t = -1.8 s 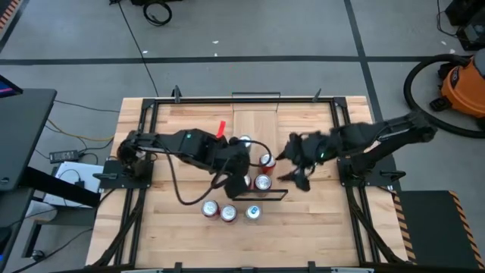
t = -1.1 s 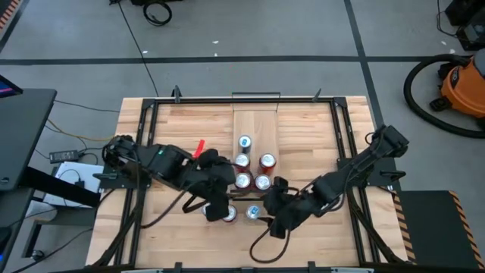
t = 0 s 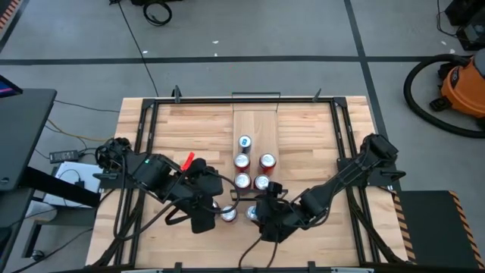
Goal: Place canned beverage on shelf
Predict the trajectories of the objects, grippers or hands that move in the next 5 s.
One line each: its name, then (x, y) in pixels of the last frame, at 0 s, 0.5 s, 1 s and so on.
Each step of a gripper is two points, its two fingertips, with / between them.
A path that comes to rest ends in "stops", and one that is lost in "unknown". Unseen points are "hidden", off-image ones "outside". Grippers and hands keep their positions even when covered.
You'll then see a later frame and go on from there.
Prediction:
slim silver can with blue tab: (253, 214) (253, 214) (253, 214) (253, 214) (253, 214) (253, 212) (252, 211) (255, 212) (259, 213) (264, 214) (268, 162)
robot's left gripper: (217, 187)/(220, 208) (217, 187)/(220, 208) (216, 187)/(219, 208) (217, 183)/(221, 204) (218, 176)/(224, 196) (221, 172)/(227, 192) (223, 174)/(228, 194) (224, 172)/(228, 194) (224, 172)/(228, 193) (240, 181)/(242, 204) (251, 156)/(250, 180)
robot's right gripper: (252, 220)/(256, 198) (255, 231)/(259, 207) (272, 258)/(276, 234) (261, 248)/(270, 227) (251, 230)/(262, 213) (251, 218)/(262, 204) (247, 218)/(259, 202) (245, 215)/(255, 201) (249, 220)/(256, 208) (257, 221)/(262, 206) (261, 169)/(266, 154)

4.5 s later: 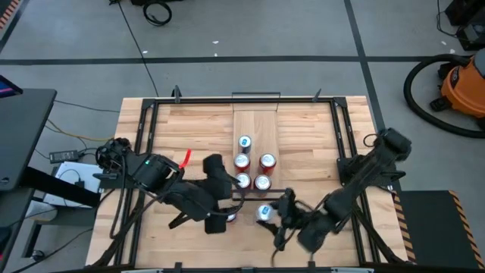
slim silver can with blue tab: (264, 214) (268, 162) (267, 146) (269, 136) (270, 139) (269, 142) (268, 142) (267, 142) (267, 143) (268, 143) hidden
robot's left gripper: (240, 181)/(242, 204) (251, 156)/(250, 180) (251, 125)/(250, 146) (266, 126)/(267, 146) (284, 137)/(286, 154) (283, 140)/(285, 154) (281, 141)/(283, 154) (274, 136)/(276, 150) (273, 136)/(275, 150) (259, 148)/(261, 162) (265, 169)/(266, 182)
robot's right gripper: (257, 221)/(262, 206) (261, 169)/(266, 154) (258, 146)/(260, 132) (265, 141)/(266, 128) (266, 145)/(267, 134) (265, 148)/(265, 137) (263, 149)/(263, 137) (263, 150)/(264, 136) (268, 145)/(270, 129) (277, 138)/(280, 122) (287, 133)/(292, 115)

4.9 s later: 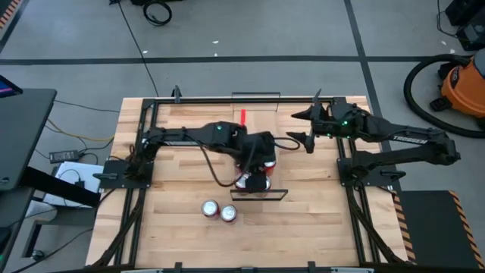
red soda can: (262, 184) (262, 184) (262, 184) (264, 184) (267, 183) (271, 182) (275, 181) (275, 181) (275, 181) hidden hidden
robot's left gripper: (264, 167)/(266, 180) (266, 169)/(267, 182) (267, 166)/(267, 180) (270, 166)/(269, 180) (272, 161)/(271, 174) (272, 163)/(271, 176) (270, 160)/(271, 174) (267, 153)/(270, 167) (267, 160)/(269, 173) stops
robot's right gripper: (286, 133)/(291, 116) (291, 140)/(295, 122) (294, 144)/(297, 125) (294, 146)/(297, 127) (294, 146)/(297, 127) (295, 148)/(297, 129) (296, 165)/(296, 148) (294, 179)/(295, 161) (291, 181)/(295, 164) (287, 183)/(291, 166) (283, 184)/(287, 167)

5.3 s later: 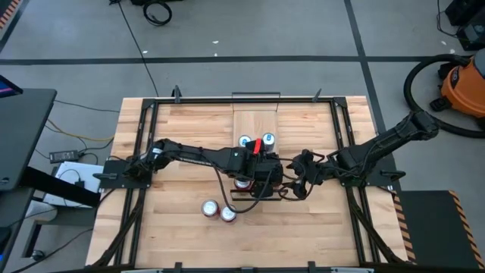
robot's left gripper: (267, 159)/(269, 173) (267, 161)/(269, 175) (264, 158)/(265, 172) (265, 165)/(267, 179) (265, 170)/(267, 183) (264, 182)/(264, 195) (258, 184)/(256, 196) (255, 178)/(256, 188) (260, 176)/(265, 182) (263, 179)/(269, 185) (264, 180)/(269, 185)
robot's right gripper: (282, 184)/(286, 168) (280, 174)/(287, 159) (279, 185)/(283, 168) (279, 174)/(285, 158) (286, 181)/(290, 165) (282, 181)/(288, 167) (291, 183)/(296, 169) (294, 190)/(297, 176) (282, 182)/(291, 172) (277, 187)/(286, 176) (283, 185)/(291, 174)

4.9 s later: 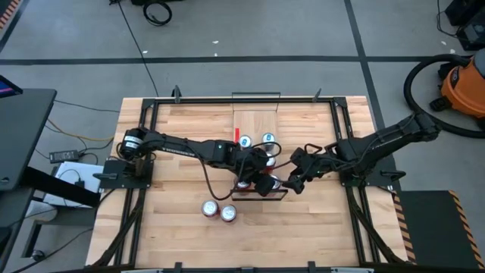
robot's left gripper: (264, 180)/(270, 185) (263, 180)/(269, 186) (261, 180)/(267, 185) (263, 180)/(269, 185) (261, 182)/(267, 187) (262, 177)/(268, 183) (263, 183)/(268, 189) (262, 170)/(267, 178) (261, 168)/(267, 175) (264, 179)/(269, 186) (261, 176)/(266, 183)
robot's right gripper: (282, 185)/(290, 175) (281, 184)/(289, 172) (283, 185)/(291, 172) (280, 182)/(288, 169) (283, 187)/(289, 173) (278, 185)/(285, 172) (281, 181)/(289, 168) (282, 181)/(289, 168) (281, 180)/(288, 166) (280, 177)/(286, 162) (282, 185)/(288, 171)

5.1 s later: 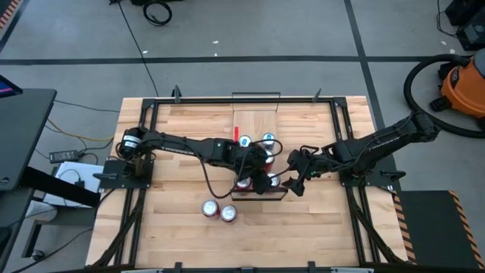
robot's left gripper: (262, 172)/(267, 179) (262, 173)/(267, 180) (257, 173)/(262, 180) (261, 169)/(266, 176) (263, 172)/(269, 177) (264, 177)/(270, 183) (263, 180)/(268, 186) (261, 178)/(266, 184) (262, 171)/(267, 178) (241, 175)/(243, 185) (230, 181)/(232, 191)
robot's right gripper: (282, 185)/(287, 170) (279, 177)/(285, 162) (281, 181)/(286, 166) (279, 186)/(283, 171) (282, 185)/(287, 170) (280, 182)/(285, 167) (278, 176)/(284, 162) (279, 179)/(284, 165) (282, 179)/(287, 164) (288, 169)/(293, 154) (288, 167)/(293, 153)

